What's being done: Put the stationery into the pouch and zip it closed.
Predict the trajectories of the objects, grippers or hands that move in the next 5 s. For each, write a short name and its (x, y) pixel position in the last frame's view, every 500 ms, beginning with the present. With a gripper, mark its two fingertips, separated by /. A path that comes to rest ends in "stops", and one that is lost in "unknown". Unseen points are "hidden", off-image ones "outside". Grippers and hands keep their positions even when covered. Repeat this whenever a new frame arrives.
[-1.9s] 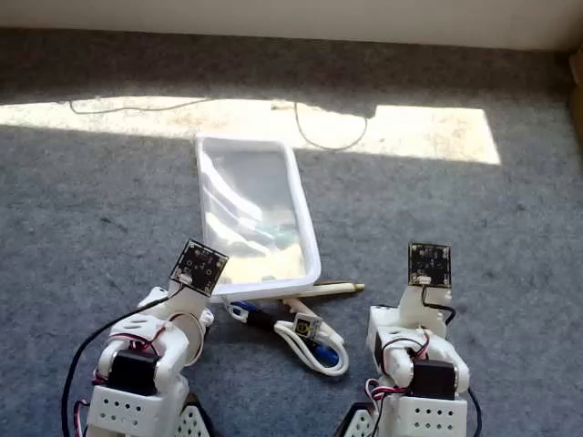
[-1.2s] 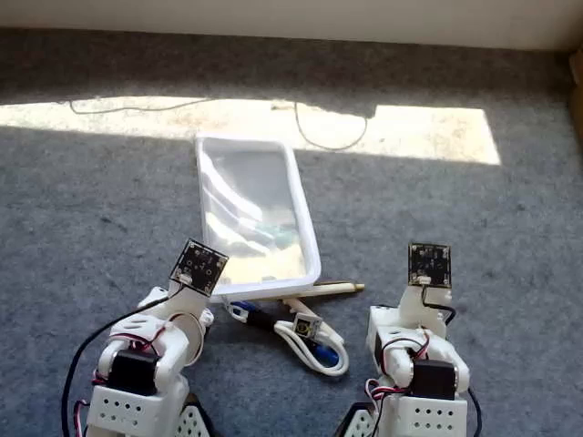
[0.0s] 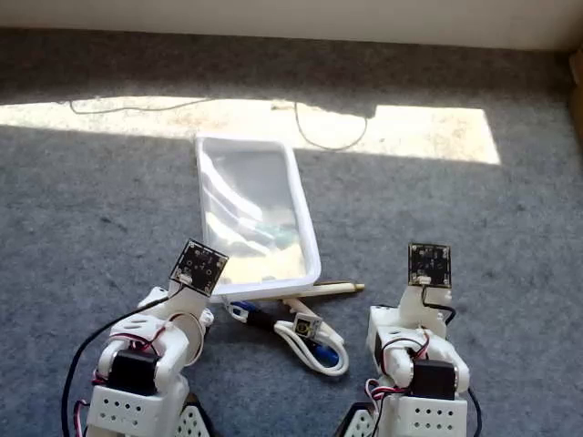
left gripper: (175, 307)/(183, 310) (175, 307)/(183, 310) (175, 307)/(183, 310) (175, 307)/(183, 310) (174, 306)/(182, 309) (153, 302)/(161, 304) (119, 291)/(128, 291) (114, 277)/(123, 277) (113, 271)/(122, 272) (103, 283)/(137, 271) (96, 290)/(148, 269)
right gripper: (388, 308)/(397, 308) (385, 308)/(394, 308) (385, 308)/(394, 308) (385, 299)/(393, 298) (387, 275)/(394, 274) (390, 253)/(396, 253) (365, 244)/(371, 244) (330, 238)/(335, 237) (296, 253)/(302, 250) (267, 289)/(281, 275) (258, 318)/(282, 293)

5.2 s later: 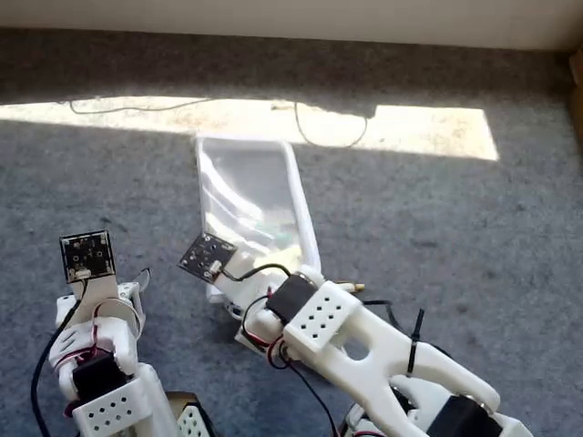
translucent white zipper pouch: (255, 218) (255, 218) (255, 218) (255, 218) (255, 217) (253, 213) (252, 211) (250, 211) (251, 210) (260, 211) (261, 208)
left gripper: (96, 290)/(148, 269) (96, 290)/(148, 269) (96, 290)/(148, 269) (96, 290)/(148, 269) (96, 290)/(148, 269) (96, 290)/(148, 269) (96, 290)/(148, 269) (96, 290)/(149, 268) (99, 288)/(154, 268) (120, 276)/(188, 269) (141, 274)/(211, 275)
right gripper: (258, 326)/(284, 298) (257, 332)/(283, 304) (259, 334)/(282, 307) (259, 334)/(277, 314) (257, 329)/(271, 313) (254, 319)/(264, 307) (252, 317)/(262, 306) (251, 315)/(260, 304) (242, 302)/(251, 291) (247, 281)/(256, 273) (247, 276)/(256, 268)

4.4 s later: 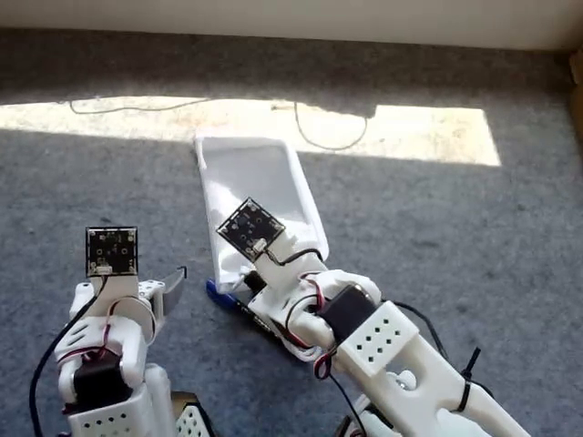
translucent white zipper pouch: (260, 211) (261, 208) (261, 205) (260, 201) (260, 198) (260, 197) (252, 190) (239, 197) (234, 197) stops
left gripper: (118, 276)/(185, 268) (138, 274)/(208, 274) (159, 272)/(230, 280) (157, 268)/(228, 275) (156, 265)/(227, 270) (156, 264)/(226, 268) (157, 265)/(201, 265) (158, 264)/(169, 264) (158, 264)/(167, 264) (158, 264)/(167, 264) (152, 259)/(161, 260)
right gripper: (247, 281)/(256, 273) (247, 277)/(256, 269) (247, 272)/(256, 264) (247, 272)/(256, 264) (247, 273)/(256, 265) (245, 278)/(254, 269) (243, 284)/(252, 275) (255, 282)/(263, 273) (277, 269)/(285, 260) (289, 266)/(297, 257) (305, 260)/(314, 251)

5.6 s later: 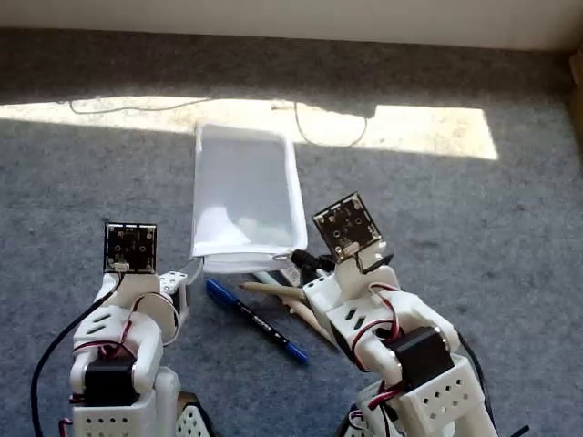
translucent white zipper pouch: (247, 199) (250, 194) (249, 196) (239, 195) (232, 198) (223, 205) (216, 210) (210, 211) (205, 194) (201, 174) (199, 171)
left gripper: (141, 259)/(202, 258) (148, 257)/(208, 248) (156, 250)/(218, 247) (156, 244)/(200, 239) (156, 241)/(171, 241) (149, 245)/(160, 246) (143, 249)/(156, 249) (136, 239)/(149, 240) (124, 209)/(136, 209) (117, 182)/(130, 180) (119, 180)/(132, 178)
right gripper: (304, 267)/(314, 259) (302, 280)/(312, 271) (294, 283)/(305, 274) (294, 283)/(305, 274) (294, 283)/(305, 274) (300, 279)/(315, 270) (327, 260)/(360, 249) (335, 245)/(373, 234) (335, 241)/(373, 231) (325, 250)/(362, 237) (303, 266)/(336, 247)

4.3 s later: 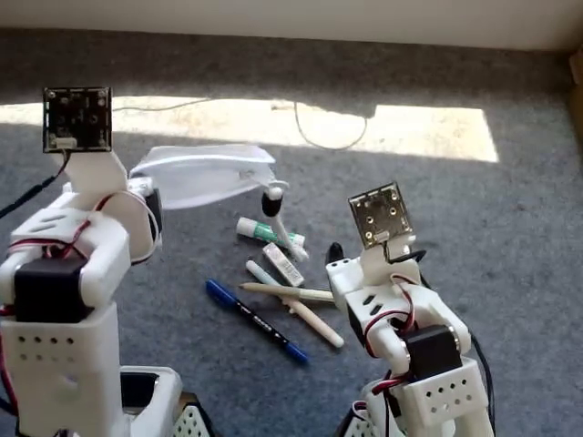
pastel blue and pink pen: (295, 304) (295, 304) (295, 304) (295, 304) hidden hidden hidden (297, 322) hidden hidden hidden
cream pen: (302, 293) (302, 293) (302, 293) (302, 293) hidden hidden hidden (301, 325) hidden hidden hidden
right gripper: (334, 243)/(373, 233) (312, 260)/(346, 243) (290, 276)/(320, 252) (268, 293)/(294, 262) (261, 311)/(291, 276) (260, 318)/(292, 282) (269, 321)/(294, 292) (274, 309)/(286, 296) (267, 281)/(279, 271) (271, 254)/(284, 244) (277, 226)/(293, 218)

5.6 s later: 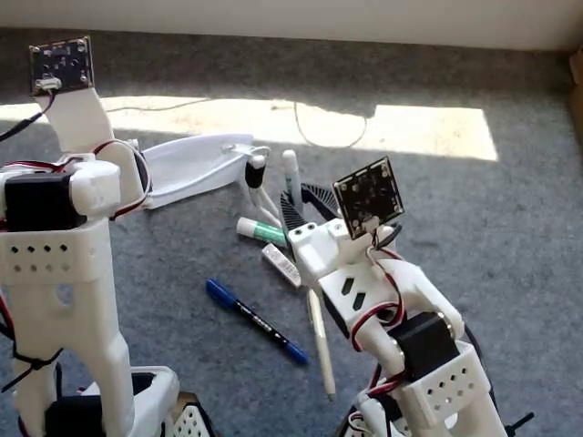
pastel blue and pink pen: (295, 194) (260, 160) (225, 171) (189, 136) (179, 136) (185, 164) (190, 177) hidden hidden hidden hidden
right gripper: (284, 193)/(302, 186) (246, 159)/(269, 151) (203, 160)/(225, 143) (169, 127)/(191, 110) (159, 128)/(178, 112) (169, 162)/(185, 147) (177, 179)/(194, 166) (223, 185)/(247, 171) (270, 190)/(300, 176) (295, 214)/(328, 200) (305, 250)/(339, 235)

